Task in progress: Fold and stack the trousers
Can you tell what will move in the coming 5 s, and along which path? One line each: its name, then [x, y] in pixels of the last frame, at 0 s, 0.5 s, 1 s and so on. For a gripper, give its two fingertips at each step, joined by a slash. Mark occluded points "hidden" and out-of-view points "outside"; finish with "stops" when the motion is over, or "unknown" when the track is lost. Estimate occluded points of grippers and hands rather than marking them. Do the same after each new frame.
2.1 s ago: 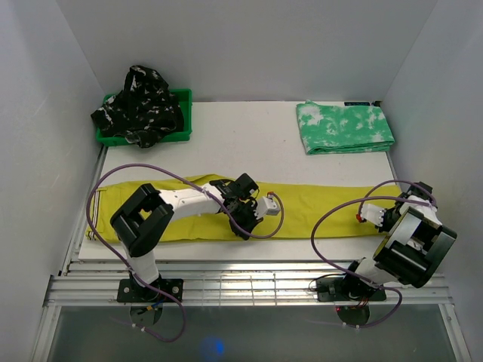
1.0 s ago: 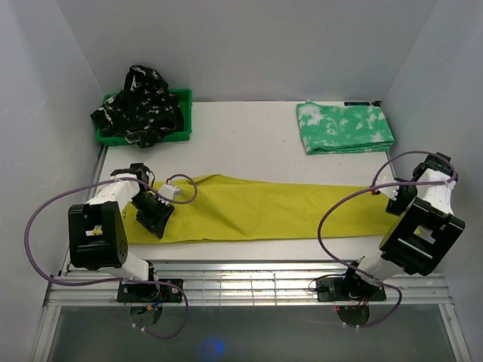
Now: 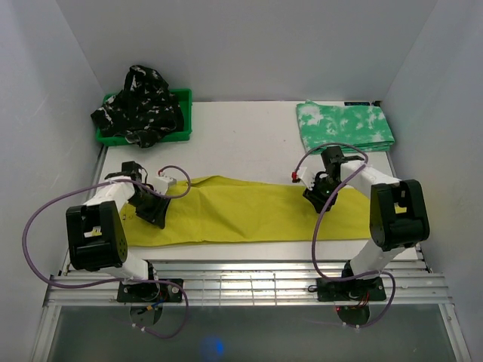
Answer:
yellow trousers: [243, 213] [247, 216] stops
robot's left gripper: [155, 222]/[163, 227] [156, 200]/[164, 206] [163, 217]/[170, 224] [163, 223]/[170, 230] stops
robot's right gripper: [318, 213]/[320, 207] [274, 149]/[278, 143] [207, 165]/[209, 164] [190, 183]/[192, 183] [186, 193]/[191, 191] [184, 199]/[189, 197] [185, 193]/[189, 192] [186, 185]/[186, 185] [184, 173]/[184, 173] [183, 168]/[188, 164] [199, 158]/[202, 156]

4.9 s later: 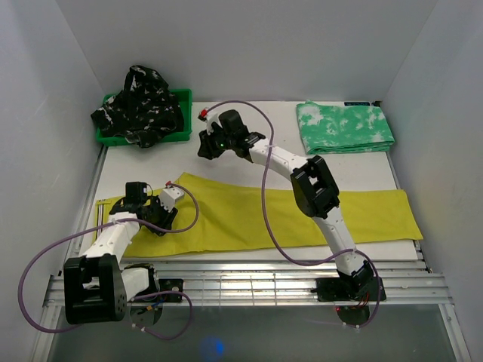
robot's left gripper: [164, 222]/[171, 229] [164, 222]/[171, 229] [164, 222]/[171, 229] [164, 222]/[171, 229] [164, 222]/[171, 229] [164, 222]/[171, 229] [164, 223]/[171, 229] [167, 174]/[178, 182] [189, 164]/[196, 171] [190, 169]/[195, 177] [192, 177]/[195, 184]
robot's right gripper: [198, 155]/[201, 152] [202, 187]/[209, 182] [203, 194]/[207, 191] [199, 182]/[199, 182] [197, 183]/[200, 180] [198, 188]/[198, 188] [204, 171]/[204, 171] [253, 184]/[256, 178] [291, 213]/[296, 209] stops

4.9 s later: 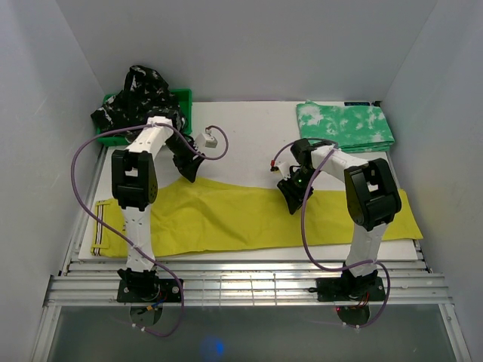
yellow trousers: [247, 218] [247, 218] [247, 218] [247, 218] [246, 216] [246, 215] [246, 214] [245, 214] [222, 193] stops
robot's left gripper: [191, 174]/[195, 182] [192, 180]/[195, 188] [199, 178]/[201, 187] [191, 181]/[192, 184] [189, 172]/[189, 172] [182, 158]/[189, 167] [157, 178]/[168, 182] [144, 208]/[152, 206] [122, 184]/[136, 184] [144, 164]/[159, 168] [145, 167]/[160, 171]
robot's right gripper: [291, 213]/[296, 209] [291, 213]/[296, 209] [291, 213]/[296, 209] [291, 213]/[296, 209] [292, 213]/[296, 209] [291, 212]/[295, 209] [285, 210]/[294, 200] [283, 210]/[292, 204] [279, 184]/[288, 178] [366, 184]/[381, 186] [371, 196]/[381, 197]

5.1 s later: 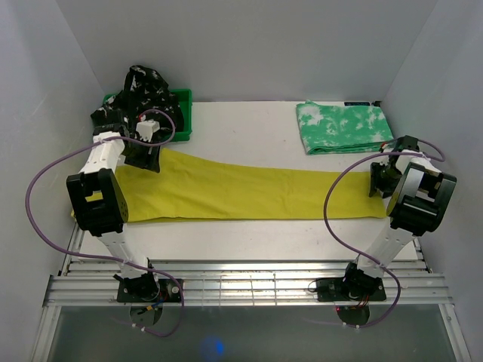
yellow trousers: [219, 191] [219, 191] [246, 195] [231, 192] [215, 192] [207, 192] stops
robot's left gripper: [145, 167]/[160, 171] [144, 165]/[160, 169] [141, 159]/[161, 162] [146, 183]/[165, 184] [145, 191]/[164, 190] [146, 198]/[166, 196] stops
robot's right gripper: [371, 196]/[382, 197] [372, 196]/[372, 196] [409, 201]/[410, 201] [354, 166]/[354, 166] [279, 162]/[279, 162] [254, 170]/[254, 170] [244, 175]/[244, 175] [236, 177]/[236, 177] [232, 180]/[232, 180] stops

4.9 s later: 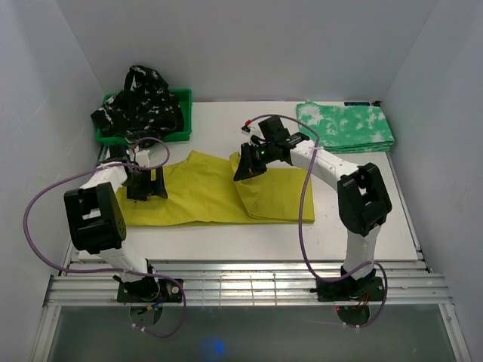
yellow trousers: [206, 192] [206, 192] [206, 193] [208, 195] [209, 195] [209, 195] [209, 195] [210, 195] [217, 195] [262, 188] [254, 186]
robot's left gripper: [147, 199]/[166, 197] [147, 199]/[167, 197] [147, 199]/[167, 197] [150, 201]/[169, 199] [199, 184]/[208, 185] [222, 206]/[229, 201] [204, 175]/[218, 175] [121, 175]/[135, 165] [112, 198]/[127, 187] [132, 205]/[144, 198] [164, 206]/[168, 203]
robot's right gripper: [234, 180]/[234, 180] [226, 189]/[226, 189] [219, 190]/[223, 191] [208, 179]/[216, 180] [290, 174]/[296, 174] [298, 212]/[302, 214] [324, 184]/[332, 184] [306, 189]/[313, 190] [312, 192]/[312, 192] [352, 168]/[352, 168] [321, 156]/[321, 156]

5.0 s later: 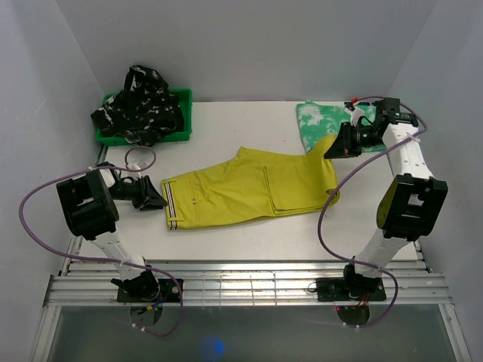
yellow trousers: [253, 186] [243, 188] [237, 189] [233, 190] [231, 190] stops
robot's left gripper: [163, 206]/[167, 203] [173, 205]/[173, 205] [176, 205]/[176, 205] [177, 206]/[177, 206] [177, 206]/[177, 206] [177, 206]/[177, 206] [178, 206]/[178, 206] [178, 207]/[178, 207] [178, 207]/[178, 207] [178, 207]/[178, 207] [170, 207]/[173, 204]
robot's right gripper: [324, 157]/[324, 157] [263, 160]/[263, 160] [224, 173]/[224, 173] [204, 176]/[204, 176] [190, 183]/[190, 183] [183, 184]/[183, 184] [180, 188]/[180, 188] [175, 191]/[175, 191] [175, 193]/[175, 193] [171, 197]/[175, 197] [175, 182]/[185, 182]

